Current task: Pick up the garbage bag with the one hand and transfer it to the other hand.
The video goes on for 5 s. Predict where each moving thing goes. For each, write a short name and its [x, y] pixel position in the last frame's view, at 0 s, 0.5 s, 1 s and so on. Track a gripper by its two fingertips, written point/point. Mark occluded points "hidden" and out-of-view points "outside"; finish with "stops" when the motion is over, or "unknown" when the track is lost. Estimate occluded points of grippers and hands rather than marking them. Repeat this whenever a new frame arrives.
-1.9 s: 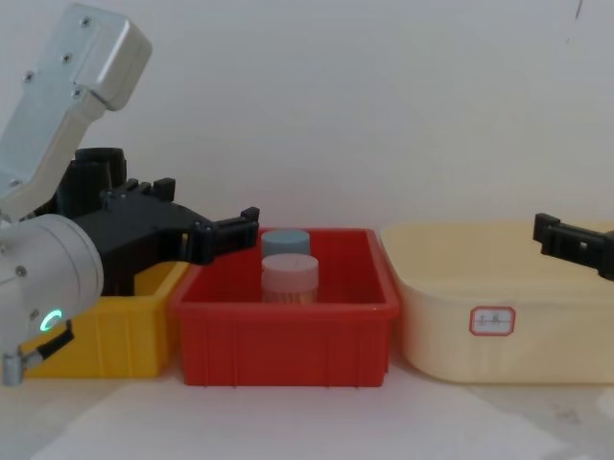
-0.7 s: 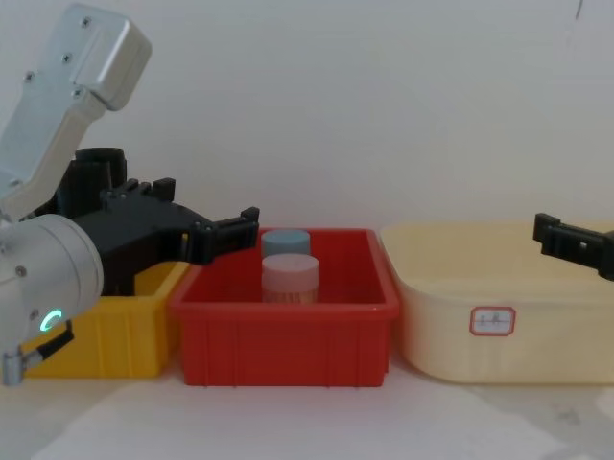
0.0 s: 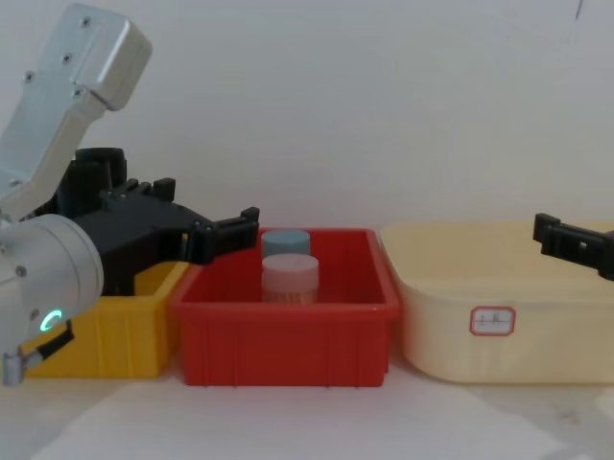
left gripper: [251, 225]/[167, 191] [226, 230]/[138, 195] [138, 256]/[44, 227] [63, 253]/[2, 227] [80, 246]/[9, 221] [97, 238]/[17, 215] [112, 233]/[27, 213] [125, 230]/[42, 215] [102, 239]/[15, 231] [93, 245]/[11, 240] [99, 241]/[29, 236]

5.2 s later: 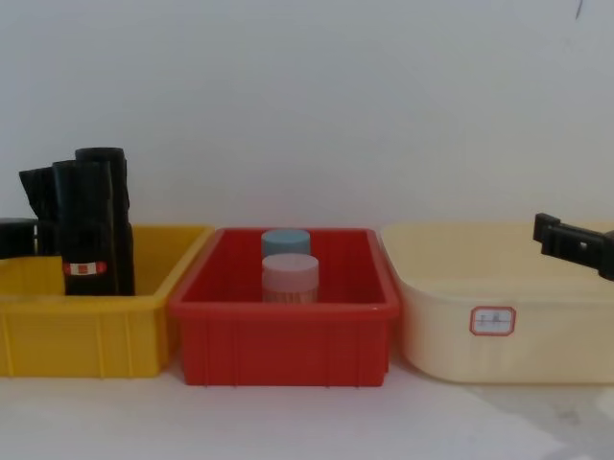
left gripper: [102, 239]/[36, 235] [121, 243]/[64, 239] [142, 247]/[89, 243] [153, 249]/[101, 244] [157, 249]/[106, 244] stops
right gripper: [541, 228]/[612, 203] [541, 228]/[612, 203] [538, 229]/[612, 204] [492, 228]/[567, 203] [419, 226]/[489, 202] [378, 230]/[441, 208] [344, 234]/[402, 215] [310, 239]/[363, 222] [289, 227]/[346, 209] [277, 236]/[331, 217] [268, 247]/[318, 228]

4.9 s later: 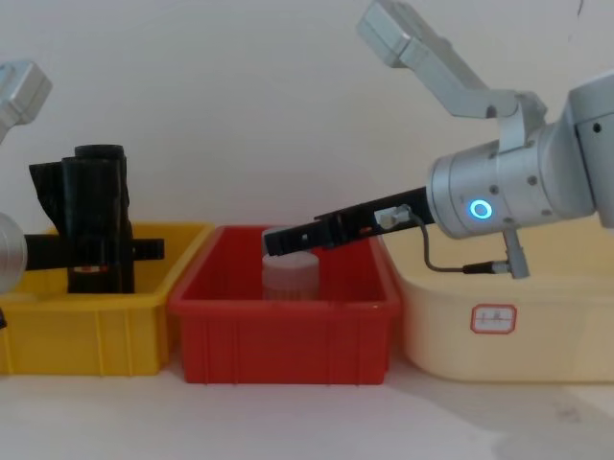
black garbage bag roll with red label: [91, 248] [91, 248] [91, 248] [91, 248] [91, 248] [91, 248] [91, 248] [105, 247] stops
toothpick jar with pink lid: [291, 305] [291, 305] [291, 305] [291, 304] [293, 303] [299, 301] [305, 292] [323, 254] [370, 217] [458, 218] [557, 251]
left gripper: [158, 249]/[106, 244] [158, 249]/[106, 244] [158, 249]/[106, 244] [158, 249]/[106, 244] [158, 249]/[106, 244] [158, 249]/[106, 244] [158, 249]/[106, 244] [150, 249]/[117, 245] [143, 249]/[125, 246] stops
right gripper: [270, 244]/[319, 225] [263, 259]/[311, 239] [257, 273]/[302, 253] [258, 283]/[300, 264] [261, 289]/[299, 271] [269, 290]/[292, 277] [274, 283]/[294, 271] [290, 246]/[310, 236] [338, 212]/[360, 202] [425, 217]/[448, 207] [522, 248]/[545, 238]

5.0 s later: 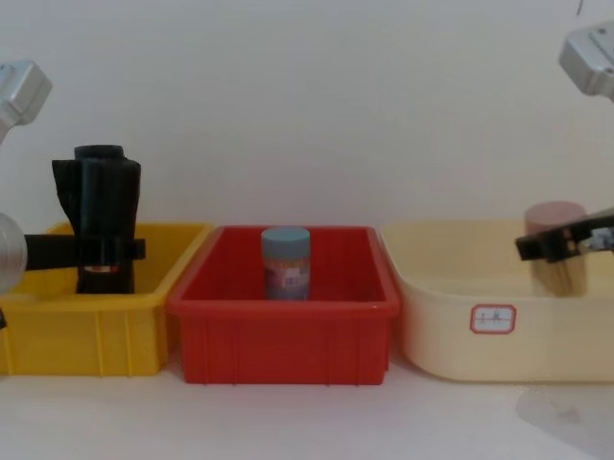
black garbage bag roll with red label: [103, 247] [103, 247] [102, 239] [99, 163] [107, 60] [145, 33] [197, 78] [250, 94] [279, 105] [283, 112] [290, 111]
toothpick jar with pink lid: [557, 251] [612, 286] hidden hidden hidden hidden hidden hidden hidden hidden hidden
left gripper: [141, 249]/[127, 246] [141, 249]/[127, 246] [140, 240]/[126, 238] [137, 163]/[123, 163] [146, 56]/[132, 61] [188, 28]/[174, 34] [241, 77]/[228, 81] [295, 95]/[284, 98] [321, 106]/[310, 109] [324, 114]/[314, 116] [331, 112]/[321, 115]
right gripper: [522, 248]/[545, 238] [581, 271]/[605, 261] [600, 279]/[612, 268] [606, 273]/[612, 263] [612, 251]/[612, 240] outside outside [583, 94]/[612, 81] [523, 67]/[600, 46] [462, 42]/[528, 23] [419, 49]/[466, 44]

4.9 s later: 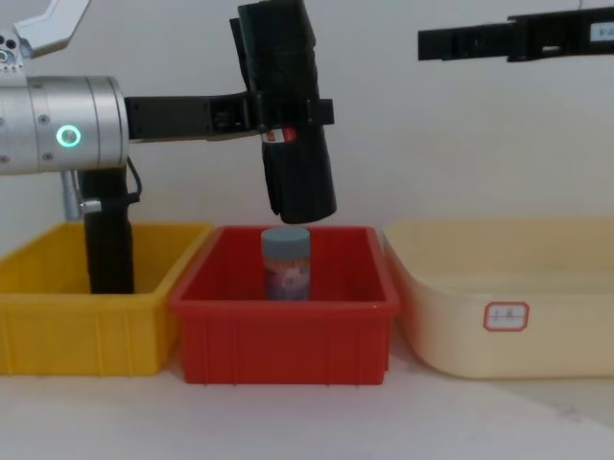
black garbage bag roll with red label: [288, 110] [300, 116] [308, 121] [313, 122] [322, 122] [324, 123] [321, 123] [317, 125] [314, 126] [320, 126] [328, 123]
left gripper: [328, 111]/[319, 114] [340, 116]/[330, 118] [348, 121]/[338, 123] [353, 122]/[342, 124] [361, 122]/[351, 124] [364, 123]/[353, 125] [360, 125]/[350, 126] [356, 126]/[345, 128] [354, 127]/[343, 129] [360, 126]/[349, 128] [368, 125]/[357, 127]
right gripper: [423, 45]/[470, 38] [403, 65]/[449, 66] [383, 59]/[427, 64] [360, 46]/[402, 51] [334, 43]/[375, 47] [316, 47]/[355, 50] [302, 56]/[339, 57] [287, 64]/[322, 63] [272, 65]/[305, 64] [259, 62]/[291, 62] [258, 61]/[285, 61]

